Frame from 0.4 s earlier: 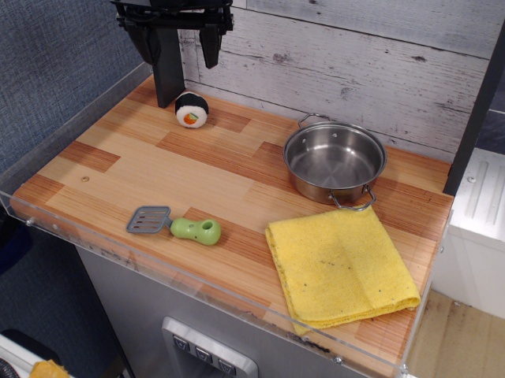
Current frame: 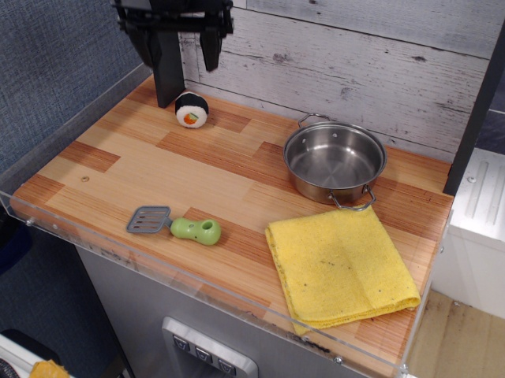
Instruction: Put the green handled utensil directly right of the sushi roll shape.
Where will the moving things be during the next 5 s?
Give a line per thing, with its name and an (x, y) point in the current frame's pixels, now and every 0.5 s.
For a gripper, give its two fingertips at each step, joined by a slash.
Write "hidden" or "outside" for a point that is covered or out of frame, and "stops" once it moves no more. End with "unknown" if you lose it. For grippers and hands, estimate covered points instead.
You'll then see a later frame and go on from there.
green handled spatula: (174, 226) (174, 226) (174, 226) (174, 226) (174, 226) (171, 223) (157, 207) (143, 158) (149, 110) (196, 109) (234, 130)
black robot gripper: (151, 67)/(211, 71) (166, 130)/(219, 117) (180, 192)/(227, 163) (191, 247)/(233, 204) (191, 260)/(229, 222) (191, 254)/(218, 227) (177, 237)/(202, 213) (153, 191)/(182, 174) (142, 146)/(178, 138) (180, 139)/(212, 143) (212, 155)/(240, 163)

